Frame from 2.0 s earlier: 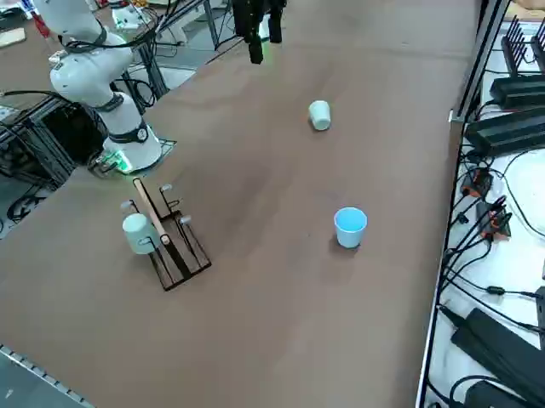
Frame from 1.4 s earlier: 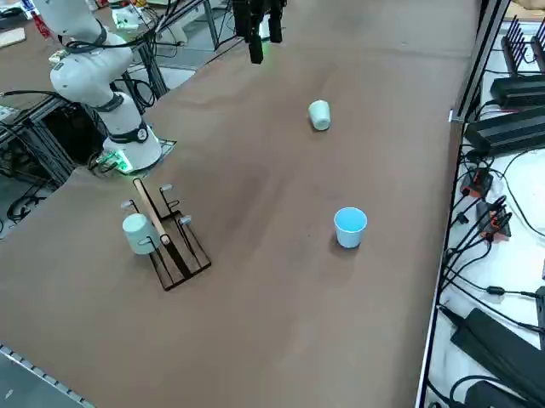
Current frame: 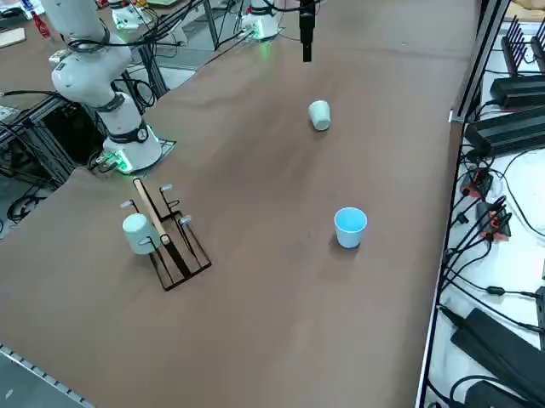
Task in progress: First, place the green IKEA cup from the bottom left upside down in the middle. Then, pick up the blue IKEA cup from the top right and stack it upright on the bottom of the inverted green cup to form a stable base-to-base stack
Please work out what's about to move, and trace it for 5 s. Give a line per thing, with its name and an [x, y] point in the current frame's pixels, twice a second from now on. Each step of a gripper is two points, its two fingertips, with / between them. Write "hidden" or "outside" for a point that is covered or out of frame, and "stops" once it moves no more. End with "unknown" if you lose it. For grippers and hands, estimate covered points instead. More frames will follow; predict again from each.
gripper: [307, 61]/[308, 42] [322, 72]/[310, 56] [331, 70]/[307, 61] [334, 85]/[307, 82] [333, 87]/[307, 87] [335, 102]/[310, 102] [339, 108]/[314, 110] [340, 114]/[315, 116] [338, 118]/[314, 120] [336, 117]/[312, 118] [334, 117]/[310, 118]

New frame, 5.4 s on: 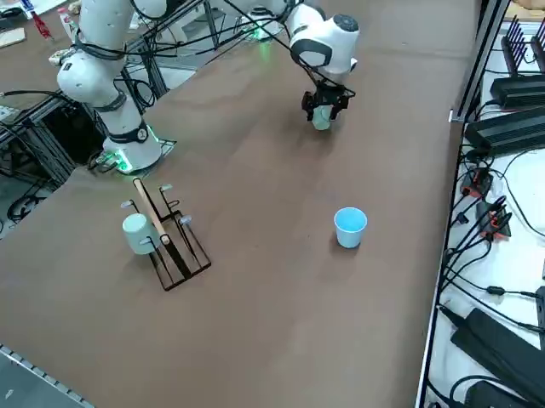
small pale green cup: [321, 116] [322, 116] [322, 116] [322, 116] [325, 113] [329, 109] [334, 105] [329, 121] [323, 137] [312, 142] [300, 145]
gripper: [333, 118]/[309, 119] [334, 119]/[310, 120] [333, 120]/[311, 121] [333, 120]/[311, 121] [333, 120]/[312, 121] [338, 114]/[317, 117] [344, 108]/[321, 111] [344, 124]/[319, 125] [337, 146]/[310, 143] [324, 148]/[297, 140] [308, 150]/[285, 140]

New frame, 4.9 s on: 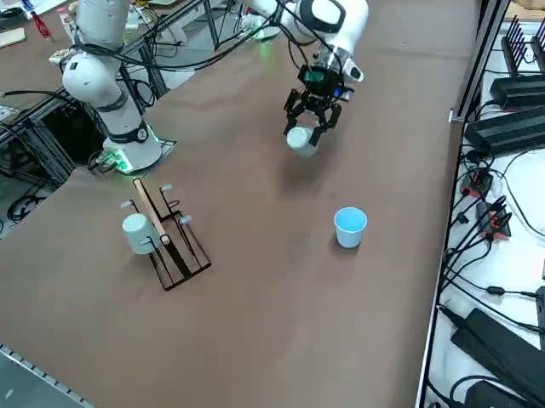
small pale green cup: [301, 142] [297, 153] [294, 160] [291, 164] [289, 167] [285, 169] [281, 174] [278, 179] [279, 178] stops
gripper: [311, 146]/[287, 136] [304, 157]/[281, 148] [302, 163]/[280, 154] [300, 166]/[279, 157] [298, 169]/[277, 159] [293, 171]/[272, 161] [287, 177]/[267, 166] [285, 182]/[265, 171] [290, 176]/[268, 165] [296, 162]/[273, 152] [303, 137]/[282, 128]

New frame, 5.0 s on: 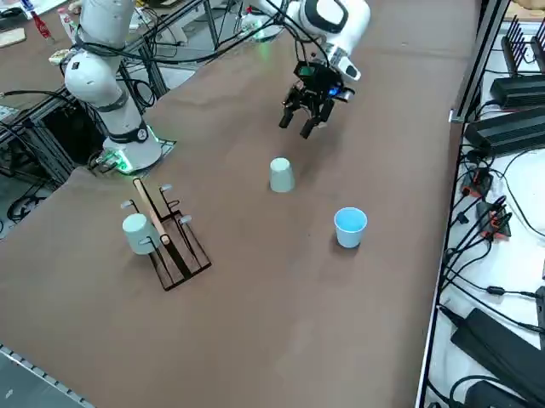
blue plastic cup: [350, 227] [350, 227] [350, 227] [350, 227] [350, 227] [350, 227] [350, 227] [346, 182] [331, 146] [307, 127] [284, 139]
gripper: [303, 137]/[282, 128] [311, 152]/[296, 137] [331, 189]/[319, 168] [347, 209]/[335, 190] [354, 215]/[343, 197] [348, 220]/[341, 209] [345, 216]/[344, 215] [343, 175]/[342, 175] [329, 128]/[329, 128] [305, 115]/[305, 114] [285, 129]/[286, 128]

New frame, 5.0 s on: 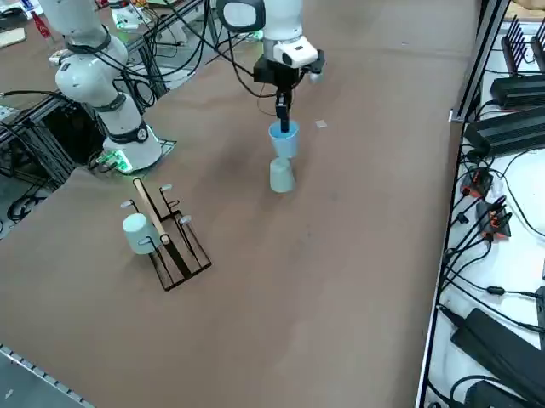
blue plastic cup: [284, 139] [278, 140] [276, 142] [277, 145] stops
gripper: [285, 129]/[286, 128] [276, 130]/[276, 129] [279, 133]/[279, 133] [280, 139]/[280, 138] [280, 139]/[280, 139] [279, 139]/[280, 139] [279, 139]/[279, 139] [278, 141]/[279, 139] [277, 146]/[280, 133] [277, 127]/[282, 111] [288, 74]/[295, 59]

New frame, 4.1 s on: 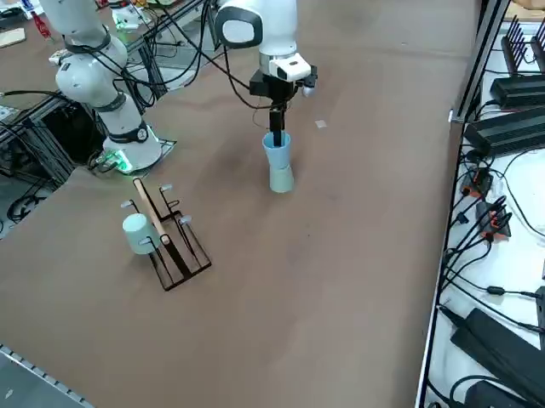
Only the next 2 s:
gripper: [277, 145]/[281, 130] [279, 113]/[284, 98] [290, 68]/[298, 50] [274, 56]/[289, 35] [253, 52]/[271, 32]

